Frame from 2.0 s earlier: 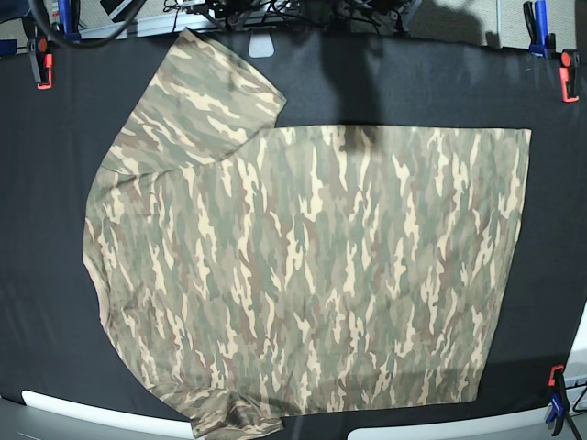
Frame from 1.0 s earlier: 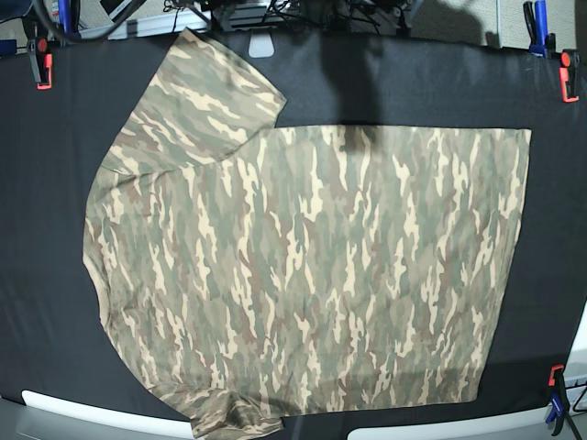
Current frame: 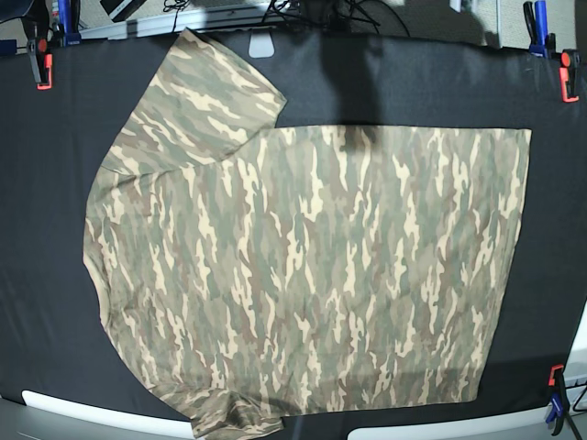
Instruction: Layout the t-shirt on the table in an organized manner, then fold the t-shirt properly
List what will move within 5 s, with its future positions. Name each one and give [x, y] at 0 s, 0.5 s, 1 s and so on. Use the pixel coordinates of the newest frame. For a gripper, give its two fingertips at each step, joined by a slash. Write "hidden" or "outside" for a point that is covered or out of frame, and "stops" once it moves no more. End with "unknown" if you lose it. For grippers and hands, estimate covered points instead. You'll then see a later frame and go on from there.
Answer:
robot's left gripper: outside [482, 19]/[467, 13] [510, 88]/[496, 73] [514, 119]/[504, 102] [509, 138]/[501, 122] [507, 146]/[504, 138] [507, 144]/[507, 143] [510, 143]/[509, 142] stops
robot's right gripper: outside outside [131, 61]/[118, 68] [119, 77]/[107, 84] [116, 98]/[103, 105] [111, 100]/[91, 112] [111, 107]/[91, 133] [137, 101]/[127, 127] [158, 106]/[152, 131] [163, 128]/[159, 145] [161, 136]/[161, 136]

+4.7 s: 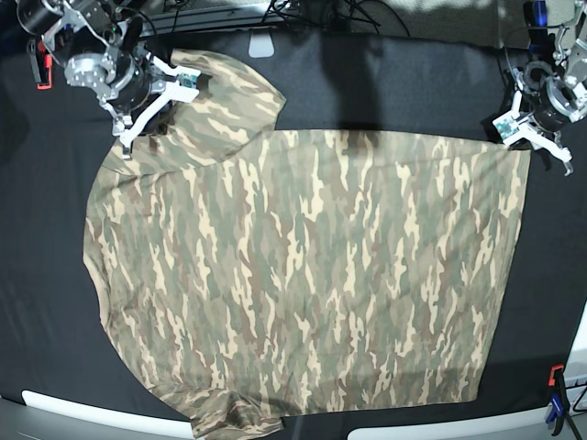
camouflage t-shirt: [290, 257] [290, 241] [290, 225] [289, 222] [287, 229] [289, 258] [289, 263] stops
robot's left gripper: [512, 142]/[512, 141] [512, 131]/[511, 130] [509, 97]/[509, 96] [524, 81]/[524, 80] [533, 147]/[532, 146] [525, 196]/[525, 196] [516, 223]/[515, 223] [514, 232]/[513, 232] [514, 235]/[513, 235] [510, 234]/[509, 234] [533, 235]/[512, 227]
robot's right gripper: [162, 127]/[158, 144] [158, 137]/[158, 137] [126, 100]/[126, 100] [110, 52]/[110, 52] [91, 143]/[90, 144] [83, 207]/[83, 207] [95, 230]/[95, 230] [97, 235]/[96, 235] [110, 244]/[110, 245] [112, 261]/[112, 261] [105, 266]/[91, 275]

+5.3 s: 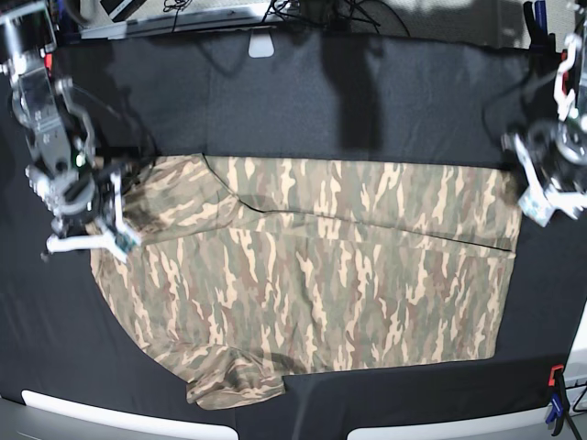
camouflage t-shirt: [289, 267] [289, 267] [289, 267] [289, 267] [290, 268] [291, 268] [291, 268] [289, 254] [284, 220] [283, 202] [282, 185]
robot's left gripper: [534, 218]/[516, 202] [518, 183]/[505, 163] [521, 181]/[510, 162] [509, 185]/[501, 167] [514, 170]/[514, 169] [505, 169]/[505, 169] [507, 169]/[507, 168] [506, 168]/[506, 167] [511, 102]/[511, 102] [504, 55]/[504, 55] [536, 65]/[528, 43]
robot's right gripper: [101, 244]/[87, 256] [110, 200]/[97, 212] [101, 209]/[86, 220] [93, 212]/[79, 223] [94, 188]/[80, 200] [116, 150]/[93, 175] [106, 169]/[86, 194] [94, 189]/[93, 190] [71, 131]/[71, 132] [50, 90]/[49, 91] [49, 94]/[38, 106]

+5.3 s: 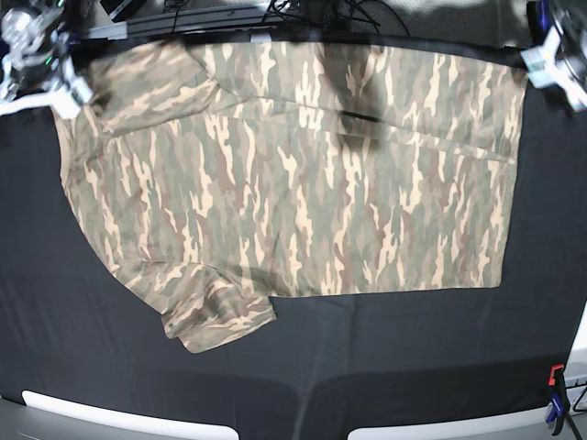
robot's left gripper: [554, 90]/[545, 65] [565, 219]/[543, 206] [545, 268]/[529, 274] [535, 266]/[519, 273] [512, 267]/[496, 271] [498, 267]/[482, 271] [480, 267]/[464, 271] [479, 265]/[479, 265] [478, 261]/[477, 262] [471, 263]/[471, 263] [471, 264]/[470, 264]
robot's right gripper: [28, 125]/[16, 135] [77, 192]/[61, 198] [94, 254]/[79, 257] [92, 262]/[77, 265] [92, 262]/[77, 265] [92, 263]/[77, 265] [92, 264]/[77, 266] [92, 281]/[77, 283] [97, 314]/[80, 314] [100, 291]/[83, 290] [96, 264]/[79, 265]

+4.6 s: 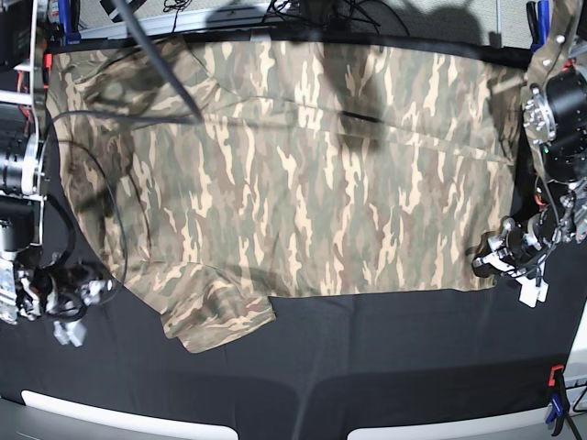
camouflage t-shirt: [282, 174] [282, 174] [282, 174] [282, 174] [282, 174] [276, 192] [273, 179] [271, 159] [270, 144] stops
robot's left gripper: [471, 264]/[470, 264] [471, 264]/[470, 264] [471, 264]/[470, 264] [471, 264]/[470, 265] [471, 268]/[470, 268] [483, 303]/[483, 303] [499, 270]/[498, 271] [517, 216]/[516, 216] [520, 188]/[520, 188] [539, 180]/[519, 179] [538, 227]/[516, 223]
robot's right gripper: [100, 281]/[83, 280] [95, 261]/[78, 262] [92, 255]/[75, 256] [99, 247]/[83, 247] [90, 247]/[89, 247] [69, 271]/[69, 271] [64, 248]/[64, 248] [38, 203]/[37, 203] [46, 161]/[45, 162] [55, 146]/[38, 150] [97, 230]/[78, 235]

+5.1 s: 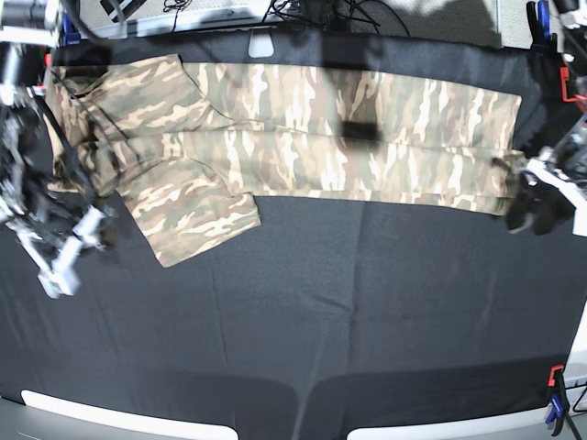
robot's left gripper: [531, 230]/[509, 226] [520, 226]/[497, 223] [520, 226]/[497, 223] [520, 226]/[497, 223] [520, 226]/[497, 223] [521, 223]/[498, 219] [521, 222]/[498, 218] [522, 223]/[498, 219] [521, 223]/[498, 219] [521, 222]/[498, 219] [512, 207]/[490, 203]
robot's right gripper: [108, 244]/[89, 249] [136, 269]/[118, 270] [150, 246]/[132, 251] [153, 264]/[136, 268] [173, 257]/[156, 261] [157, 252]/[157, 252] [154, 259]/[154, 259] [171, 195]/[171, 196] [204, 126]/[204, 126] [243, 97]/[233, 109] [233, 122]/[214, 143]

